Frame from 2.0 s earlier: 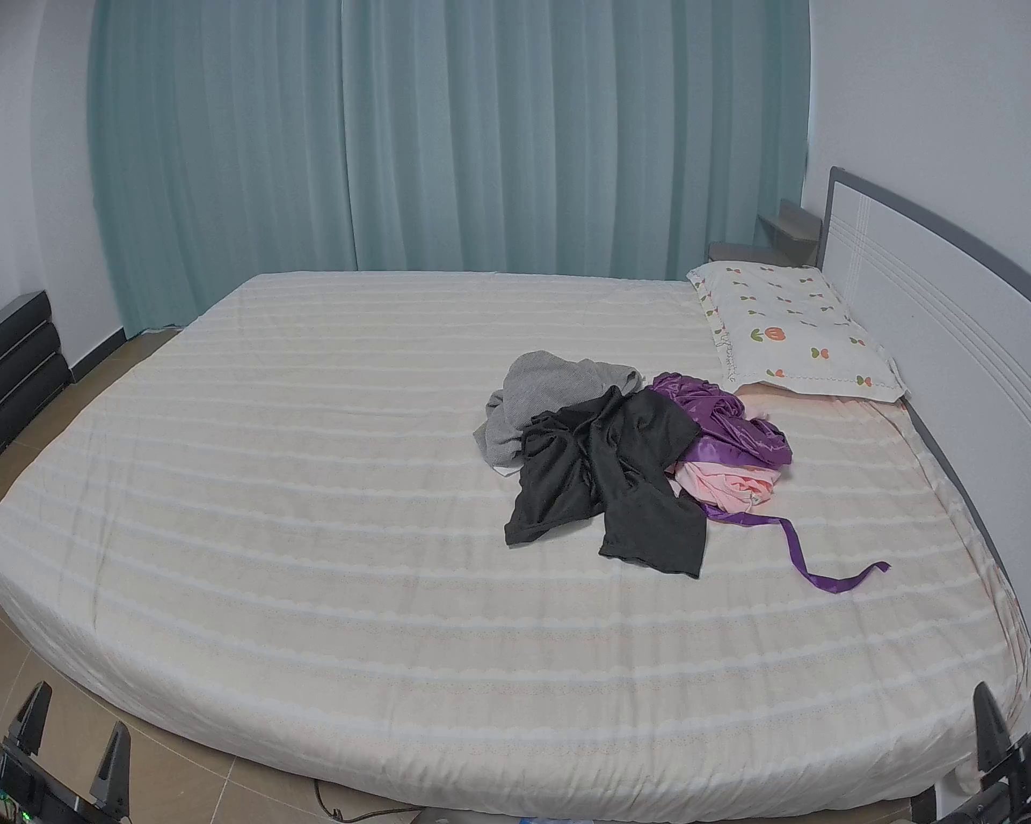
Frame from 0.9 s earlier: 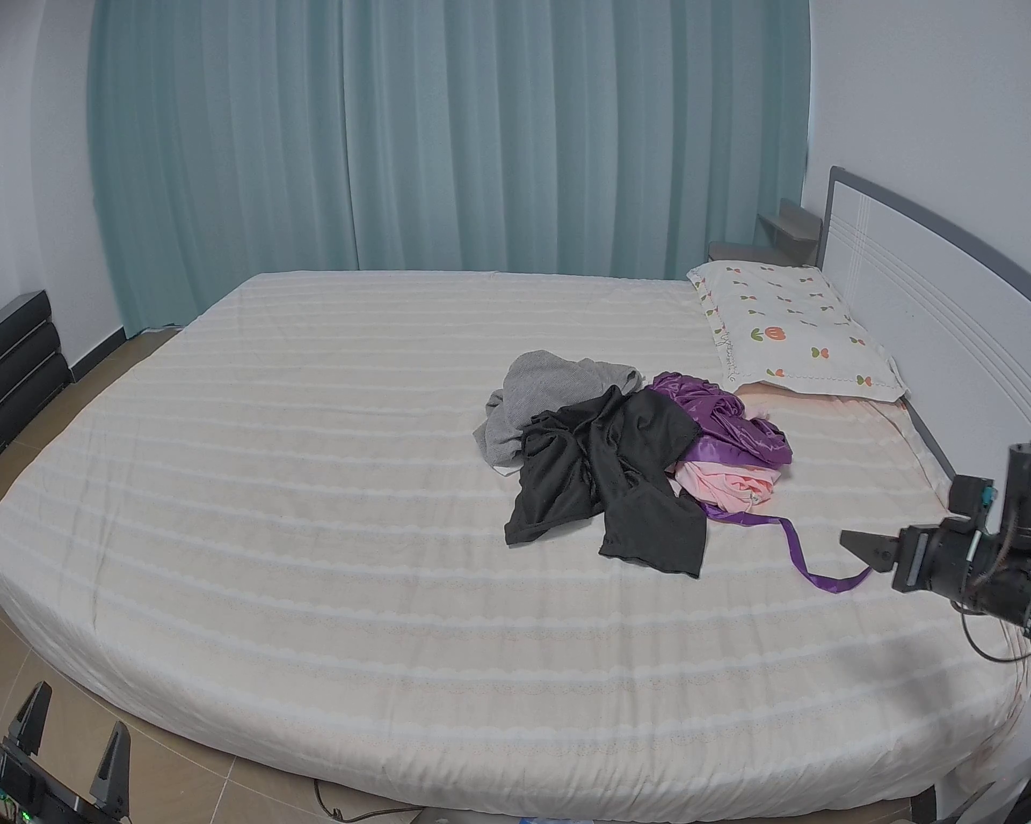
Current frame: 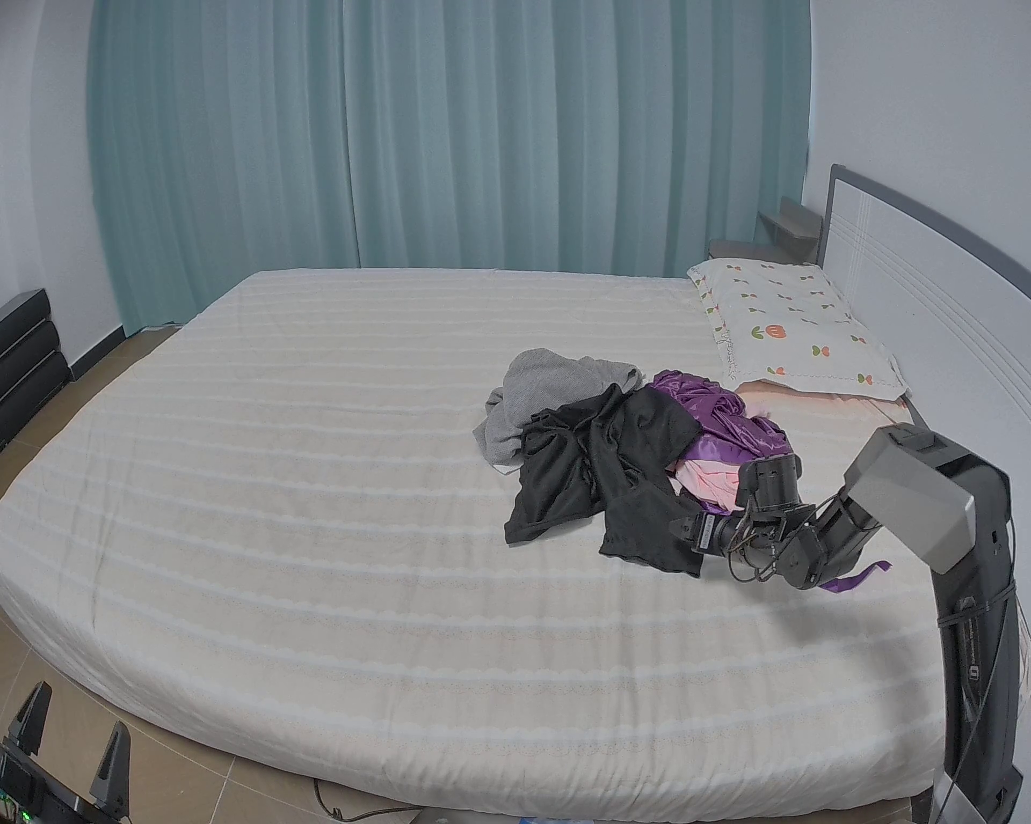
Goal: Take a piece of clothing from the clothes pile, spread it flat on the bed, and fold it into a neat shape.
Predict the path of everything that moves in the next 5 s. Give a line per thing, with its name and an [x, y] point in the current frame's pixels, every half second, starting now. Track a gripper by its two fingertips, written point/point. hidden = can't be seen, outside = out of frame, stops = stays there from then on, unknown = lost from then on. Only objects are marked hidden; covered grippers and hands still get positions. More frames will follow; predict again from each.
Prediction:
black T-shirt: [609, 476] [609, 476] [609, 476] [609, 478] [615, 495] [635, 497] [647, 501] [657, 508] stops
robot's left gripper: [50, 686]/[123, 726] [50, 686]/[123, 726] [50, 686]/[123, 726] [50, 686]/[123, 726] [50, 686]/[123, 726] [51, 686]/[124, 726] [50, 683]/[128, 730] outside/[8, 621] [115, 612]/[191, 664] [255, 609]/[331, 644] [402, 589]/[475, 614]
robot's right gripper: [675, 527]/[730, 538] [647, 538]/[703, 548] [665, 544]/[668, 545] [657, 550]/[660, 552] [670, 516]/[673, 518] [695, 399]/[697, 403] [724, 370]/[725, 373] [735, 373]/[736, 377] [728, 371]/[730, 375] [720, 368]/[721, 372] [726, 336]/[728, 340]

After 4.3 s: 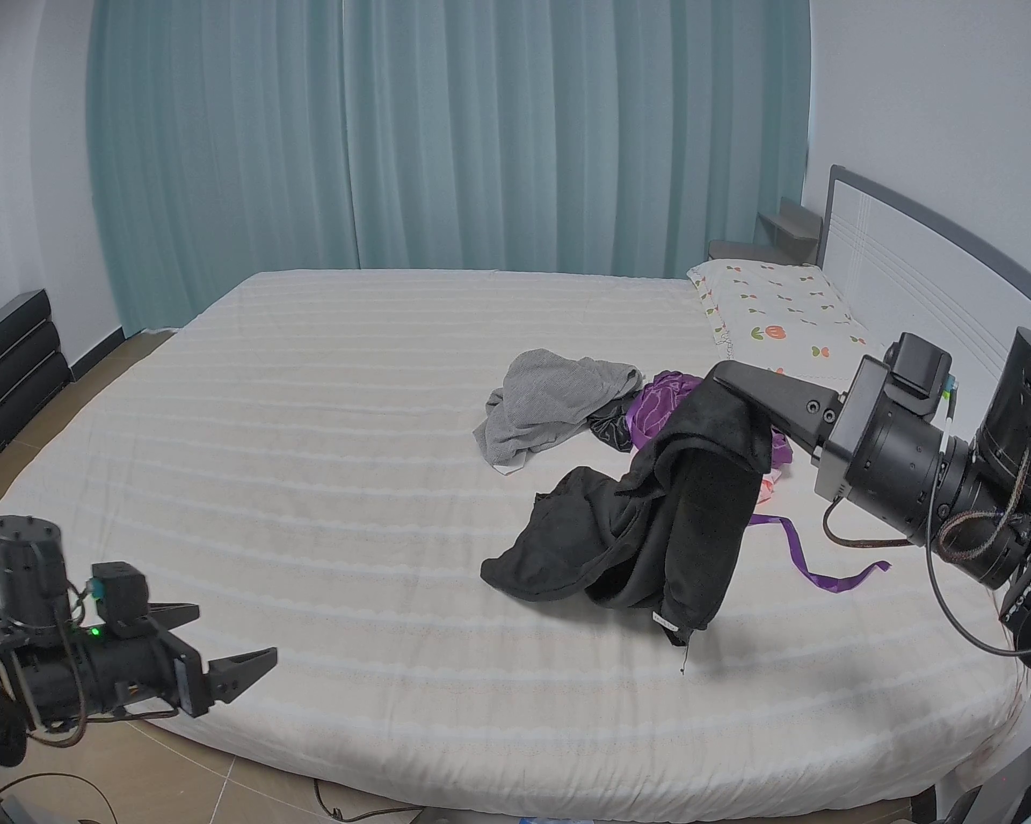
black T-shirt: [649, 513] [653, 510] [657, 506] [660, 502] [670, 510] [680, 481] [648, 505] [609, 569] [599, 584] [590, 566] [590, 566]
robot's left gripper: [197, 612]/[272, 655] [352, 600]/[427, 627] [449, 587]/[519, 610] [480, 565]/[548, 581] [507, 578]/[511, 578] [442, 470]/[446, 468] [379, 415]/[383, 412] [368, 547]/[372, 545] [375, 584]/[380, 581] [371, 582]/[375, 580] [367, 569]/[371, 566]
robot's right gripper: [722, 372]/[724, 376] [722, 352]/[724, 356] [725, 328]/[727, 332] [726, 328]/[728, 332] [748, 336]/[750, 340] [785, 272]/[787, 276] [792, 356]/[794, 360] [757, 492]/[759, 495] [755, 508]/[757, 511] stops

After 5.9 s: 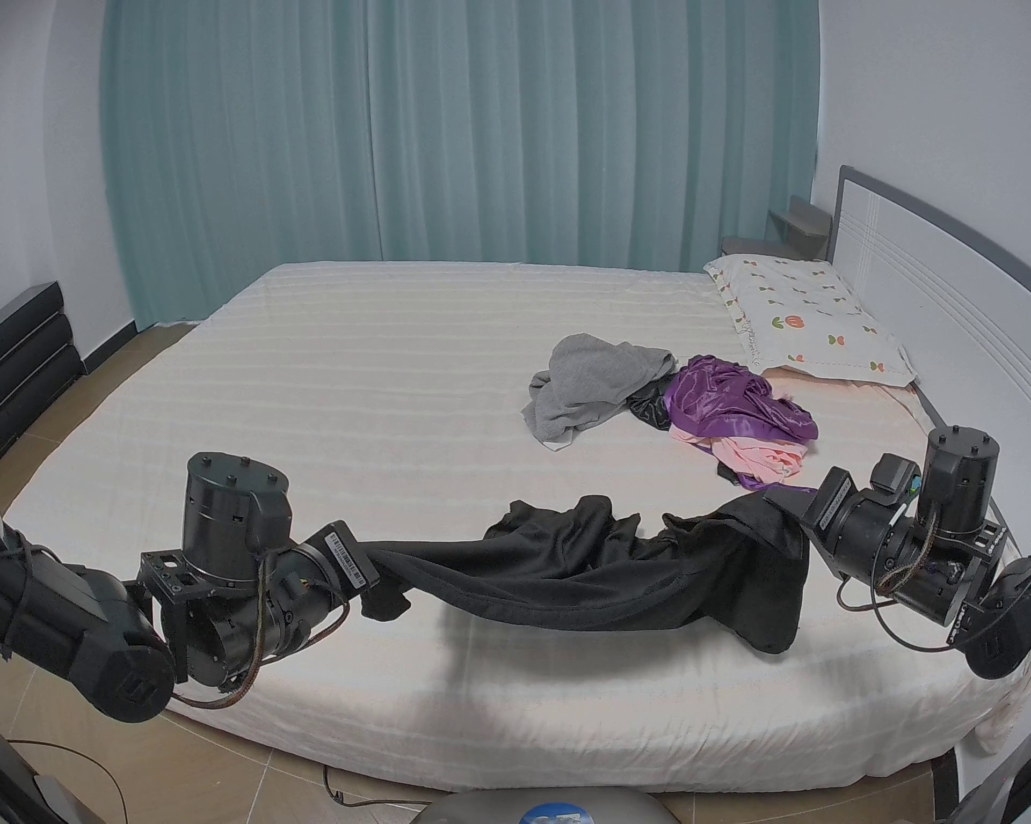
black T-shirt: [614, 573] [627, 574] [632, 578] [635, 586] [635, 598] [611, 568] [582, 528] [565, 499] [569, 500] [569, 528] [561, 564]
robot's left gripper: [358, 559]/[362, 556] [355, 552]/[359, 549] [354, 550]/[358, 547] [353, 549]/[357, 546] [342, 561]/[346, 558] [314, 575]/[318, 573] [242, 485]/[246, 481] [259, 383]/[263, 378] [299, 370]/[303, 365] [328, 393]/[331, 390] [349, 413]/[352, 410]
robot's right gripper: [769, 496]/[772, 499] [774, 490]/[777, 493] [774, 491]/[776, 494] [774, 494]/[776, 497] [784, 506]/[786, 509] [835, 499]/[837, 502] [938, 342]/[938, 346] [880, 245]/[882, 250] [816, 253]/[818, 257] [775, 281]/[778, 284] [752, 335]/[755, 338]

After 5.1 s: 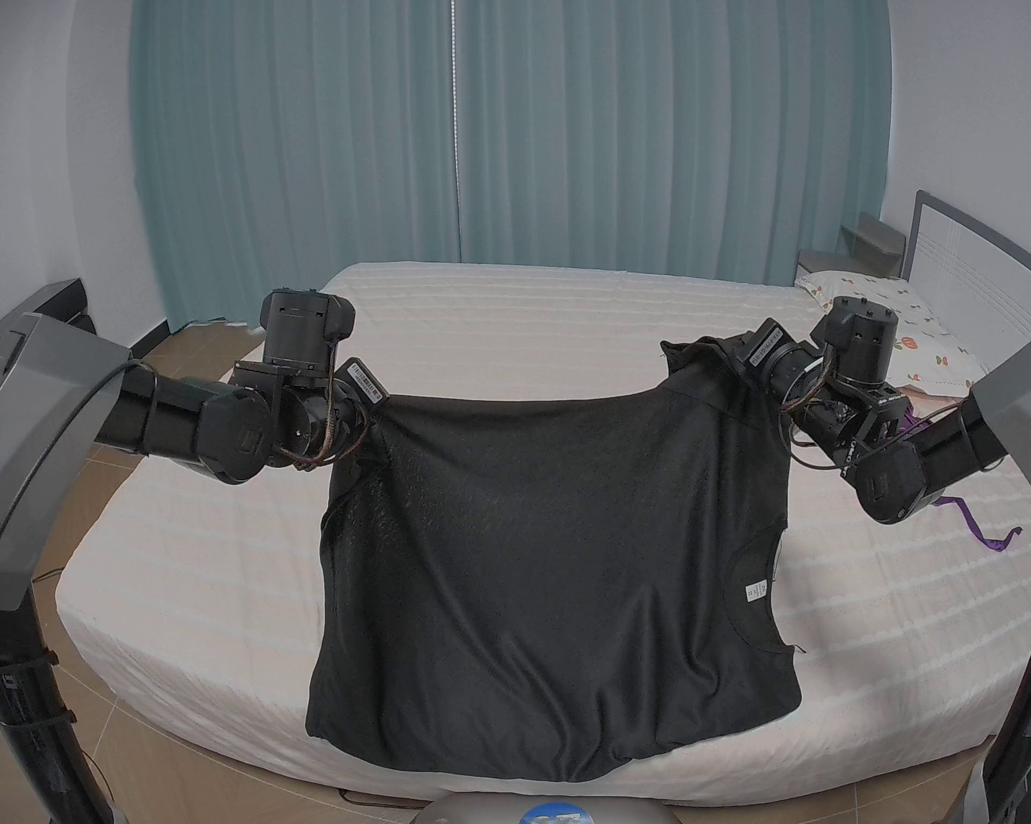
black T-shirt: [559, 571] [549, 597] [548, 620] [544, 635] [543, 643] [543, 644] [543, 644] [544, 641] [546, 633] [546, 633] [542, 623]
robot's left gripper: [351, 413]/[355, 410] [366, 414]/[369, 411] [369, 465]/[387, 450] [335, 515]/[389, 471] [328, 575]/[383, 532] [311, 588]/[356, 535] [307, 610]/[349, 556] [304, 612]/[346, 558] [313, 557]/[349, 500] [346, 542]/[388, 496] [364, 487]/[366, 484]
robot's right gripper: [749, 343]/[752, 346] [735, 380]/[738, 383] [714, 420]/[719, 424] [714, 446]/[759, 485] [718, 485]/[760, 527] [710, 489]/[753, 527] [695, 495]/[739, 524] [727, 464]/[729, 466] [739, 462]/[742, 464] stops

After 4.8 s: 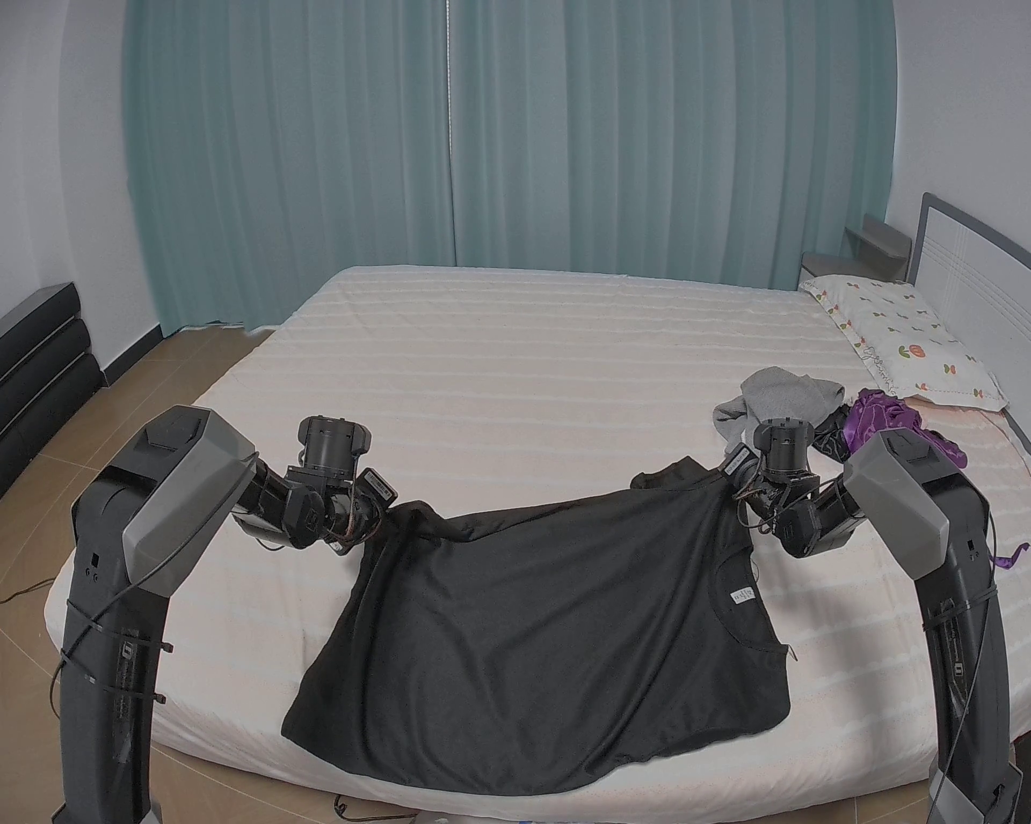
black T-shirt: [546, 633] [538, 610] [538, 597] [540, 602] [542, 607] [543, 612] [543, 612] [543, 609] [543, 606] [542, 587] [535, 581]
robot's left gripper: [374, 514]/[378, 510] [341, 434]/[343, 431] [348, 451]/[350, 448] [335, 502]/[374, 456] [313, 557]/[356, 510] [285, 636]/[330, 580] [287, 690]/[332, 634] [294, 706]/[341, 651] stops
robot's right gripper: [739, 467]/[742, 469] [753, 444]/[755, 446] [751, 452]/[754, 455] [726, 459]/[763, 498] [748, 489]/[784, 532] [782, 545]/[816, 591] [768, 605]/[801, 649] [762, 623]/[796, 666] stops

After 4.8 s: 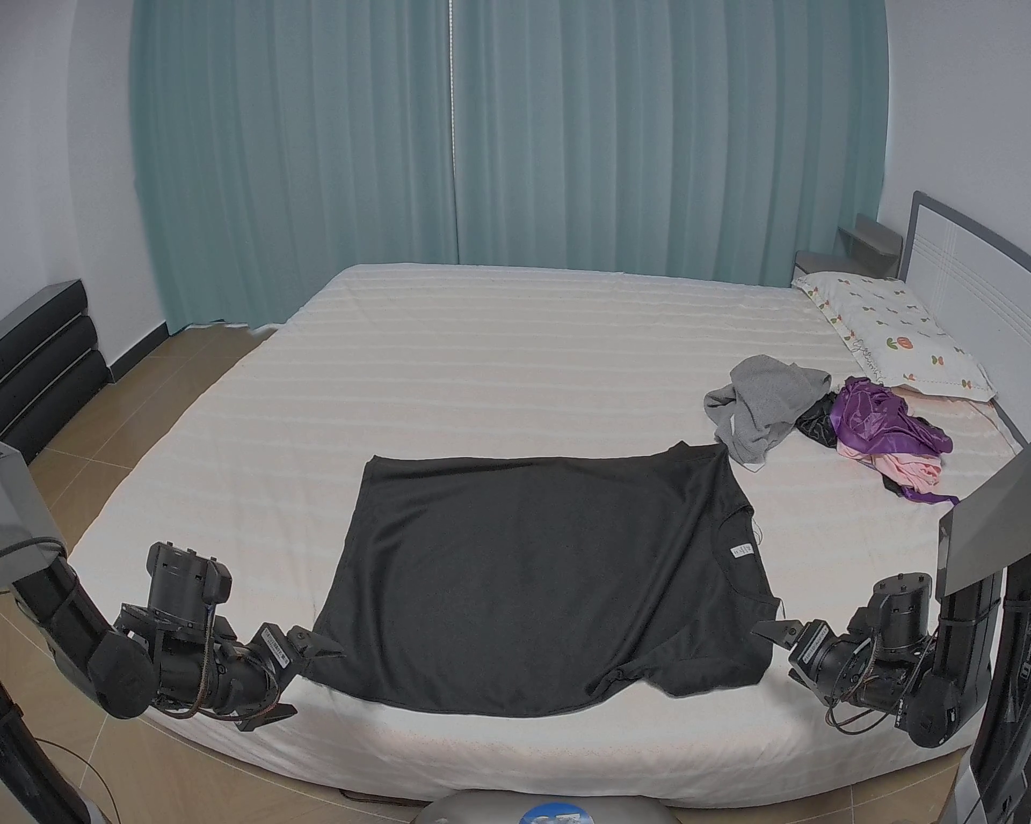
black T-shirt: [541, 581] [527, 581] [527, 584] [527, 584] [526, 582] [525, 577] [524, 571] stops
robot's left gripper: [295, 709]/[341, 654] [277, 707]/[325, 654] [268, 692]/[317, 644] [286, 677]/[304, 661] [276, 664]/[279, 662] [271, 656]/[273, 653] [271, 638]/[273, 635] stops
robot's right gripper: [758, 629]/[793, 672] [758, 629]/[793, 672] [758, 631]/[793, 673] [752, 635]/[789, 677] [724, 649]/[768, 682] [722, 648]/[731, 654] [720, 585]/[723, 587] [700, 544]/[707, 550] [693, 526]/[739, 562] [679, 609]/[735, 632] [662, 617]/[709, 631]

